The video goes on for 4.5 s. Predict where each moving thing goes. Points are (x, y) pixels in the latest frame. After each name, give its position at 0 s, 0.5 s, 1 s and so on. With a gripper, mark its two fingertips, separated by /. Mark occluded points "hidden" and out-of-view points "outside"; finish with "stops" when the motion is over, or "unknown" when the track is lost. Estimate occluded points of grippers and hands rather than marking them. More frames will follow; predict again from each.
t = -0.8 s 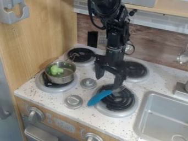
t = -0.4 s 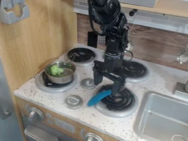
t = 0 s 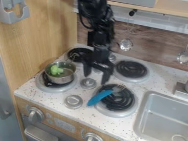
green toy broccoli: (56, 70) (56, 70) (56, 70) (56, 70) (56, 69) (57, 69) (72, 69) (92, 69) (98, 76) (99, 80)
black robot gripper: (86, 76)/(103, 84) (62, 63)/(79, 68) (50, 64)/(66, 68) (49, 70)/(65, 72) (50, 71)/(64, 73) (51, 72)/(62, 74) (67, 72)/(77, 75) (86, 72)/(95, 76) (92, 78)/(101, 84) (89, 82)/(102, 89)

